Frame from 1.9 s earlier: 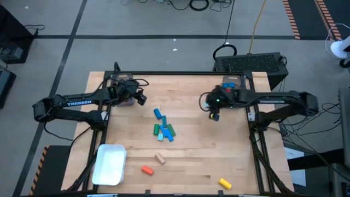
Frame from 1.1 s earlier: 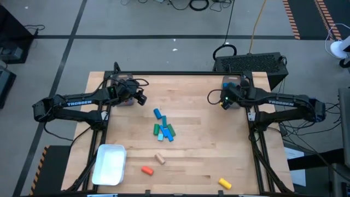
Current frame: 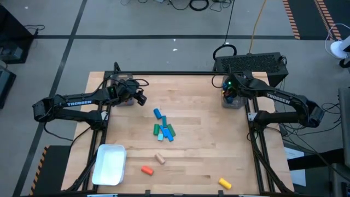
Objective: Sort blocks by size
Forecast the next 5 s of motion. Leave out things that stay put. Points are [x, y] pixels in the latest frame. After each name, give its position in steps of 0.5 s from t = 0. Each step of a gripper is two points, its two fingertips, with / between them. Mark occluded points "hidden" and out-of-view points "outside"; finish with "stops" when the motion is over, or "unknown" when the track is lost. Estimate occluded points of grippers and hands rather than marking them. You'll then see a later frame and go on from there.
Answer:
robot's left gripper: [139, 87]/[144, 90] [139, 87]/[144, 90] [139, 86]/[144, 90] [139, 86]/[144, 90] [140, 87]/[145, 91] [144, 92]/[148, 97] [144, 96]/[147, 101] [143, 96]/[147, 101] [145, 97]/[147, 102] [148, 104]/[150, 109] [151, 109]/[151, 115]
robot's right gripper: [232, 90]/[238, 86] [228, 88]/[234, 84] [212, 93]/[216, 88] [196, 104]/[199, 97] [178, 115]/[180, 108] [167, 123]/[167, 116] [155, 117]/[158, 110] [156, 116]/[159, 110] [158, 116]/[160, 110] [158, 115]/[159, 111] [155, 115]/[156, 111]

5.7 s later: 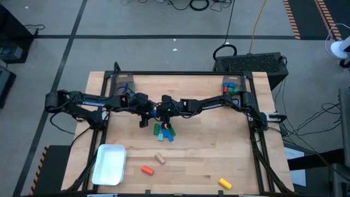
blue cylinder: [155, 113] [154, 112] [147, 109] [134, 123] hidden hidden hidden hidden hidden [107, 155] [107, 155]
teal rectangular block: hidden hidden [165, 122] [165, 122] hidden hidden hidden [166, 123] [168, 121] [170, 120] [174, 115]
robot's left gripper: [155, 111]/[155, 117] [155, 110]/[155, 114] [146, 109]/[147, 113] [131, 122]/[134, 126] [112, 147]/[115, 150] [108, 161]/[111, 166] [109, 161]/[112, 165] [109, 160]/[112, 166] [110, 159]/[113, 164] [120, 150]/[121, 153] [136, 133]/[137, 137]
robot's right gripper: [155, 117]/[155, 112] [157, 116]/[158, 110] [166, 119]/[165, 111] [167, 121]/[164, 115] [168, 120]/[163, 114] [168, 123]/[163, 118] [168, 123]/[163, 119] [170, 123]/[165, 118] [175, 122]/[171, 117] [176, 120]/[174, 118] [174, 115]/[173, 113]

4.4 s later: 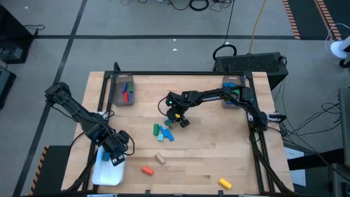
teal rectangular block: [169, 121] [172, 115] [183, 114] [200, 111] [217, 109] [214, 118] [190, 120] [178, 118] [177, 117] stops
robot's left gripper: [118, 152]/[119, 156] [133, 136]/[135, 140] [139, 124]/[141, 128] [140, 119]/[142, 124] [140, 113]/[143, 117] [140, 110]/[143, 114] [143, 111]/[145, 115] [157, 112]/[161, 120] [170, 107]/[174, 118] [174, 110]/[176, 119] [175, 113]/[176, 117]
robot's right gripper: [176, 121]/[174, 118] [174, 116]/[173, 113] [186, 114]/[185, 111] [205, 113]/[204, 110] [221, 110]/[221, 107] [217, 120]/[217, 117] [193, 122]/[192, 119] [180, 120]/[179, 117] [178, 118]/[177, 115] stops

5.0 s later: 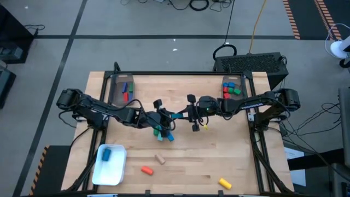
teal rectangular block: [177, 115] hidden hidden hidden hidden [127, 99] hidden [125, 97] stops
robot's left gripper: [175, 113]/[176, 117] [167, 107]/[168, 110] [138, 96]/[141, 99] [123, 90]/[127, 91] [126, 85]/[132, 89] [125, 84]/[131, 87] [138, 91]/[141, 95] [156, 109]/[157, 114] [162, 116]/[163, 124] [166, 117]/[167, 124] [167, 119]/[167, 122]
robot's right gripper: [178, 117]/[178, 114] [180, 114]/[180, 106] [176, 122]/[177, 114] [173, 127]/[172, 119] [174, 130]/[173, 123] [169, 130]/[169, 121] [166, 127]/[166, 121] [166, 125]/[166, 123] stops

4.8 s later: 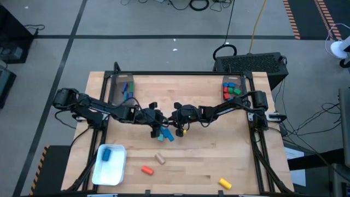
teal rectangular block: [125, 96] [125, 96] hidden hidden hidden hidden hidden hidden hidden [117, 98] [117, 98]
green rectangular block: [166, 121] [161, 119] hidden hidden hidden hidden hidden hidden [131, 96] stops
light blue cube: [160, 137] [160, 137] [160, 137] [160, 137] [160, 137] [160, 137] [160, 138] [160, 145] stops
robot's left gripper: [167, 119]/[167, 122] [163, 114]/[163, 116] [146, 100]/[147, 102] [128, 91]/[130, 92] [123, 88]/[127, 91] [123, 89]/[127, 92] [137, 104]/[140, 107] [139, 106]/[142, 110] [141, 108]/[143, 112] [147, 115]/[148, 120] [154, 127]/[153, 134]
robot's right gripper: [165, 123]/[165, 121] [165, 125]/[166, 120] [166, 127]/[166, 120] [166, 127]/[166, 120] [166, 131]/[165, 124] [165, 132]/[165, 124] [157, 133]/[156, 123] [155, 136]/[155, 123] [156, 134]/[155, 125] [155, 135]/[154, 126] [158, 137]/[153, 131]

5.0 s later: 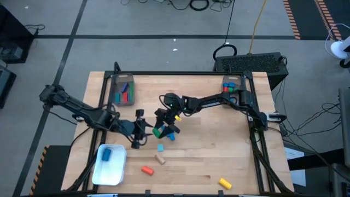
green cylinder: [156, 132] [156, 132] [157, 132] [145, 133] [136, 133] hidden hidden hidden [119, 162] stops
robot's left gripper: [154, 127]/[153, 134] [160, 127]/[159, 139] [160, 129]/[159, 135] [156, 125]/[156, 131] [131, 141]/[133, 145] [114, 155]/[117, 159] [110, 156]/[113, 160] [111, 155]/[115, 159] [109, 151]/[115, 158] [109, 153]/[114, 158] [112, 154]/[116, 158]
robot's right gripper: [158, 137]/[153, 131] [157, 136]/[153, 131] [158, 137]/[153, 132] [157, 133]/[152, 126] [159, 132]/[157, 124] [161, 134]/[160, 125] [161, 134]/[159, 125] [164, 135]/[162, 125] [164, 134]/[164, 123] [163, 136]/[165, 126] [164, 134]/[165, 127]

